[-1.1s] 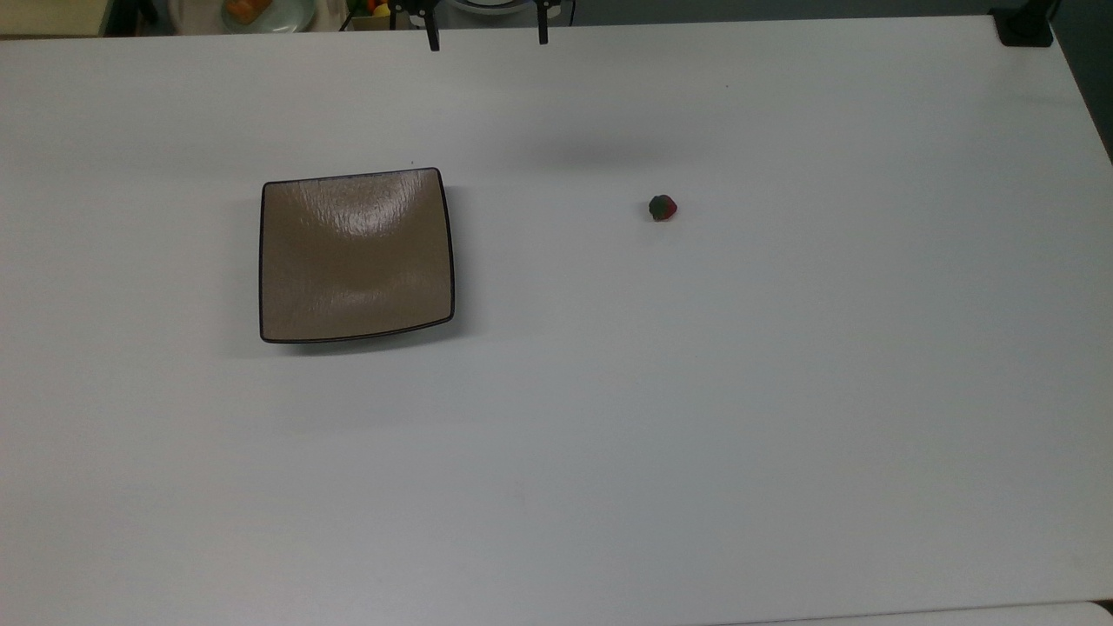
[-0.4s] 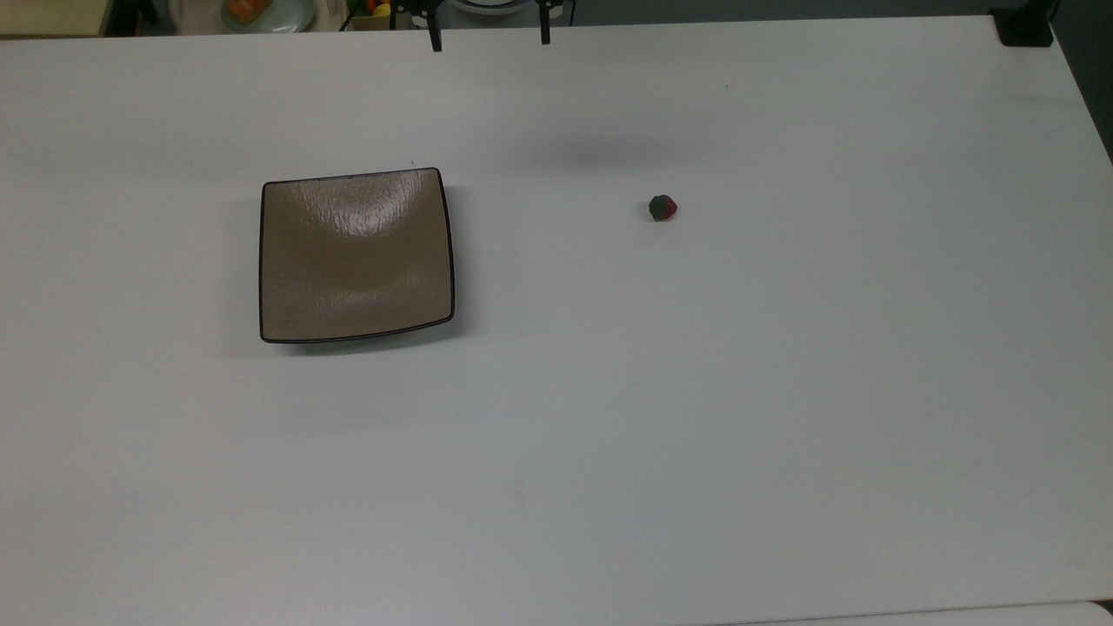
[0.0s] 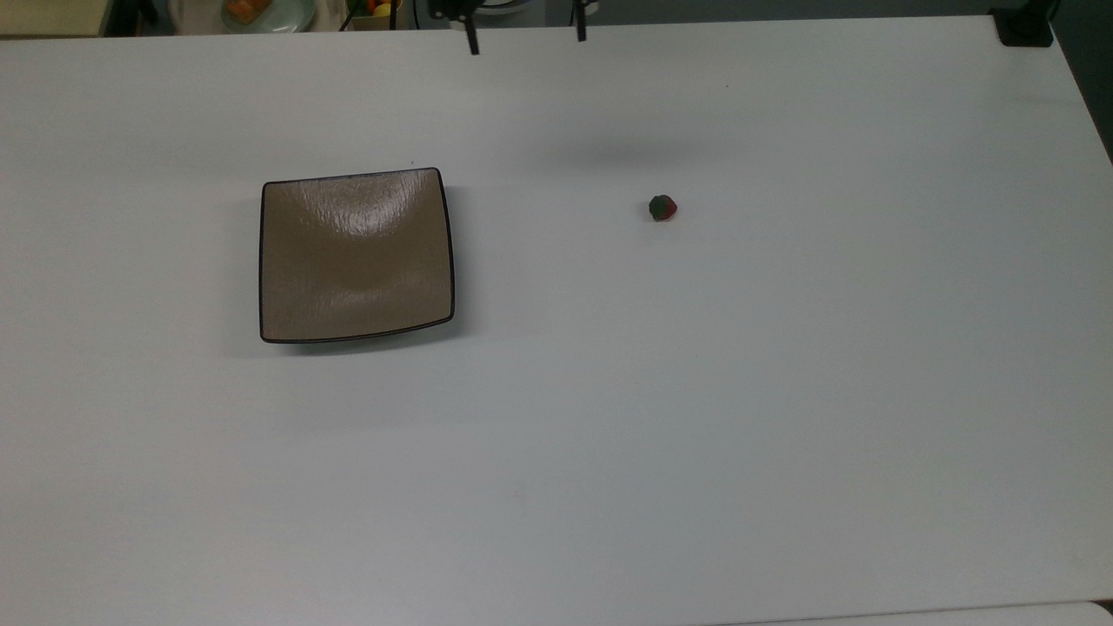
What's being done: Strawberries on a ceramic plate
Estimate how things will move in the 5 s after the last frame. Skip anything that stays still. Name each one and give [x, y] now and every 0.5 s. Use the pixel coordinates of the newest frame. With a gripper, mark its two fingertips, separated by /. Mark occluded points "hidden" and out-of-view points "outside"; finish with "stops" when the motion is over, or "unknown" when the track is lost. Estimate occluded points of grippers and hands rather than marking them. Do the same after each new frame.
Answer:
gripper: [478, 46]/[574, 34] [584, 60]/[674, 38] [646, 100]/[730, 74] [640, 136]/[718, 112] [632, 151]/[705, 128] [632, 176]/[701, 154] [634, 193]/[700, 171] [630, 213]/[691, 191] [640, 220]/[693, 199] [645, 222]/[676, 209] [647, 221]/[670, 211]

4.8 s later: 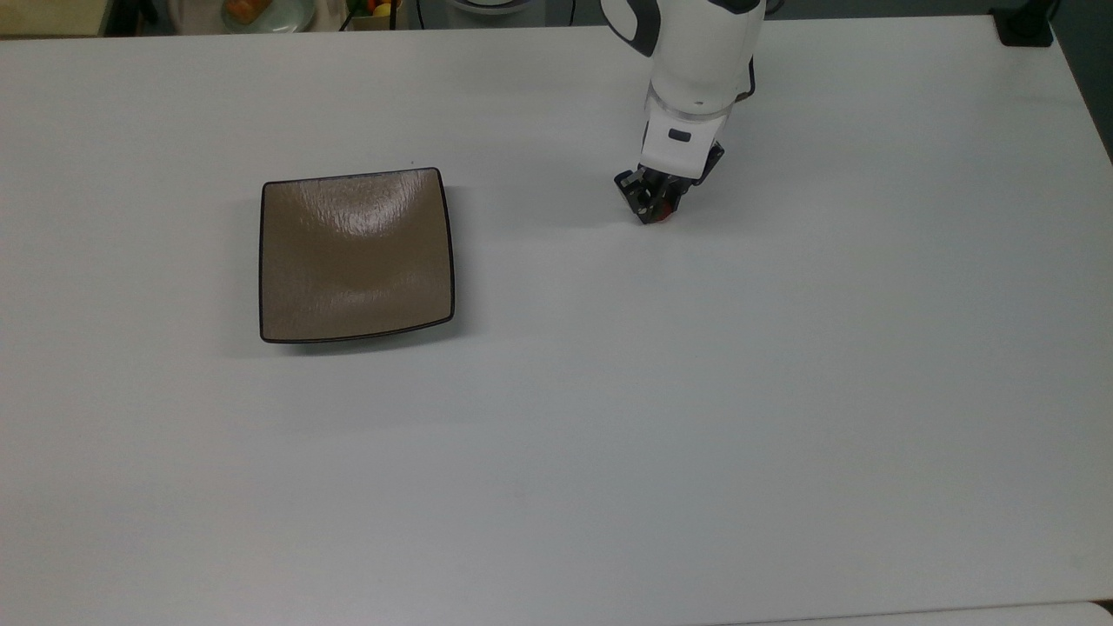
red strawberry: [661, 209] [656, 201] [643, 150] [603, 105] [502, 106] [395, 120] [359, 168] [359, 222] [364, 252] [369, 265] [374, 271]
gripper: [647, 221]/[670, 211] [645, 215]/[668, 205] [627, 160]/[655, 151] [587, 115]/[620, 108] [486, 113]/[521, 105] [371, 122]/[407, 114] [338, 178]/[372, 171] [343, 231]/[375, 225] [350, 261]/[381, 255] [342, 272]/[392, 262] [325, 263]/[405, 252]

